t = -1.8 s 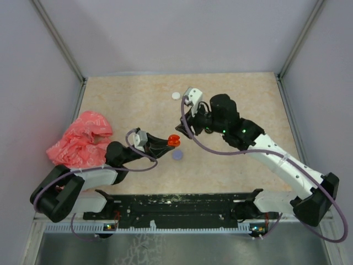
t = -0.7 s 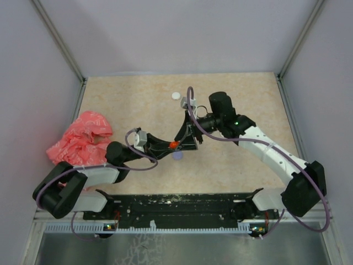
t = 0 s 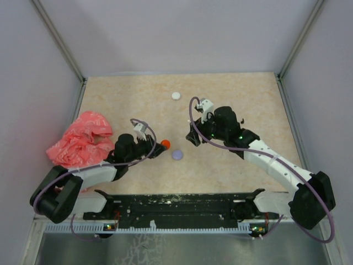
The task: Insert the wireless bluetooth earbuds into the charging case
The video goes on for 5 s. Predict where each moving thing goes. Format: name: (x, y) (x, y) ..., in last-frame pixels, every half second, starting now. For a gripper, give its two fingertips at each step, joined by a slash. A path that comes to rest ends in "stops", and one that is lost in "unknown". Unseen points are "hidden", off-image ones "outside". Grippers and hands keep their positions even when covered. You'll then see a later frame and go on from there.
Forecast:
white charging case: (176, 96) (176, 96) (176, 96) (176, 96) (176, 96) hidden hidden (172, 103) hidden hidden hidden
robot's left gripper: (165, 146)/(166, 147) (165, 155)/(168, 154) (156, 144)/(169, 142) (162, 113)/(177, 112) (167, 99)/(180, 101) (170, 97)/(178, 99) (167, 105)/(173, 106) (159, 117)/(168, 120) (162, 102)/(175, 106) (167, 101)/(175, 104) (165, 112)/(171, 117)
robot's right gripper: (186, 136)/(196, 129) (192, 134)/(203, 128) (195, 131)/(208, 126) (200, 131)/(214, 126) (201, 131)/(216, 126) (201, 131)/(216, 126) (200, 133)/(215, 128) (198, 135)/(212, 130) (198, 136)/(213, 131) (198, 137)/(212, 131) (195, 136)/(208, 130)

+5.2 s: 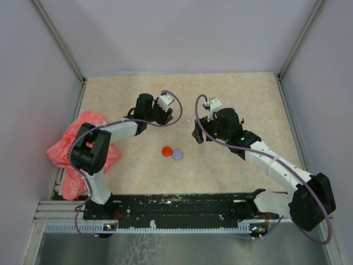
white charging case: hidden (179, 123) (181, 125) (183, 127) (184, 128) (185, 126) (185, 124) (182, 125) (179, 128) (179, 130) (178, 132)
robot's left gripper: (166, 111)/(172, 117) (175, 115)/(178, 124) (184, 123)/(185, 133) (186, 124)/(188, 135) (188, 124)/(189, 135) (179, 122)/(186, 138) (171, 120)/(179, 132) (177, 126)/(179, 135) (178, 129)/(178, 133) (178, 132)/(178, 135) (176, 131)/(177, 136)
robot's right gripper: (193, 133)/(206, 127) (192, 128)/(203, 121) (184, 126)/(191, 119) (183, 134)/(187, 129) (185, 130)/(186, 128) (185, 128)/(186, 127) (186, 125)/(187, 123) (182, 126)/(183, 124) (179, 130)/(179, 128) (178, 132)/(179, 129) (178, 135)/(178, 133)

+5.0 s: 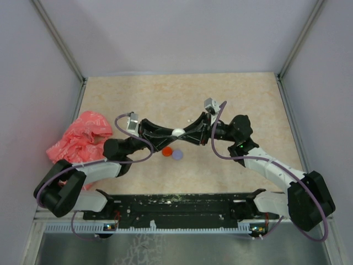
white charging case: (178, 132) (179, 132) (181, 133) (184, 137) (184, 141) (184, 143) (184, 142) (182, 136) (181, 133) stops
robot's left gripper: (176, 131)/(177, 136) (176, 133)/(176, 136) (178, 129)/(179, 133) (184, 136)/(184, 139) (184, 140)/(184, 144) (184, 142)/(184, 145) (183, 139)/(184, 145) (173, 127)/(180, 140) (178, 129)/(182, 139) (179, 132)/(181, 141) (181, 136)/(182, 140)
robot's right gripper: (178, 135)/(178, 132) (178, 138)/(179, 133) (182, 142)/(183, 135) (183, 141)/(184, 133) (185, 143)/(185, 138) (186, 145)/(186, 140) (185, 144)/(185, 140) (185, 135)/(186, 132) (184, 132)/(184, 128) (182, 134)/(182, 130) (182, 135)/(182, 131)

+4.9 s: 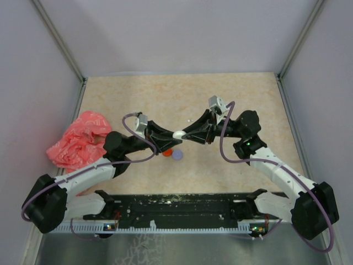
white charging case: (179, 135) (179, 137) (177, 138) (175, 138) (173, 139) (173, 140) (172, 140) (171, 141) (171, 141) (171, 138) (170, 135)
robot's left gripper: (181, 136)/(182, 140) (181, 138)/(182, 142) (182, 142)/(182, 146) (182, 142)/(183, 146) (173, 142)/(175, 145) (171, 142)/(172, 144) (170, 143)/(172, 145) (171, 143)/(173, 146) (171, 143)/(173, 146) (171, 142)/(173, 145) (171, 136)/(173, 139)
robot's right gripper: (182, 135)/(182, 131) (182, 138)/(182, 133) (183, 136)/(183, 131) (183, 133)/(185, 128) (198, 127)/(204, 124) (218, 132)/(225, 131) (220, 134)/(225, 134) (220, 133)/(224, 133) (220, 134)/(223, 134) (211, 122)/(213, 121) (190, 118)/(191, 117)

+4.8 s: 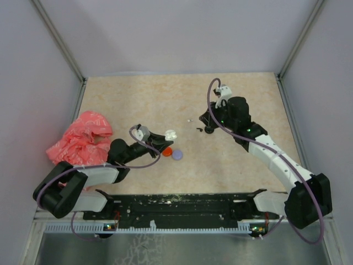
white charging case: (170, 135) (169, 134) (169, 133) (168, 134) (168, 134) (168, 135) (168, 137) (168, 138) (167, 138) (169, 140) (171, 144)
white earbud: hidden hidden (170, 131) (166, 133) (165, 134) (165, 135) (165, 136) (166, 137) (167, 138) hidden hidden
robot's left gripper: (171, 138)/(173, 141) (171, 134)/(173, 138) (171, 134)/(172, 138) (171, 136)/(172, 139) (171, 136)/(172, 140) (171, 137)/(172, 141) (171, 138)/(172, 142) (171, 140)/(172, 144) (170, 140)/(171, 144) (172, 141)/(173, 145) (176, 145)/(176, 149)
robot's right gripper: (200, 117)/(202, 117) (180, 121)/(181, 119) (167, 130)/(168, 128) (165, 133)/(165, 131) (165, 134)/(166, 132) (166, 135)/(167, 133) (166, 136)/(167, 134) (166, 137)/(167, 136) (168, 138)/(169, 137) (167, 140)/(168, 137) (167, 146)/(167, 141)

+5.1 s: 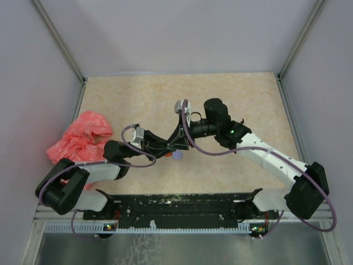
white charging case: (172, 145) (173, 142) (171, 139) (163, 135) stops
white earbud: hidden hidden (170, 140) (163, 136) stops
robot's left gripper: (176, 145)/(176, 149) (177, 147)/(177, 152) (172, 139)/(173, 143) (163, 136)/(165, 139) (162, 138)/(164, 140) (162, 139)/(164, 142) (163, 140)/(165, 142) (163, 140)/(165, 143) (163, 140)/(165, 142) stops
robot's right gripper: (167, 147)/(167, 142) (165, 139)/(167, 134) (176, 126)/(180, 121) (189, 125)/(193, 121) (188, 118)/(192, 114) (187, 123)/(190, 120) (187, 127)/(190, 124) (186, 125)/(191, 123) (187, 121)/(191, 119) (187, 121)/(190, 120) (189, 124)/(191, 123)

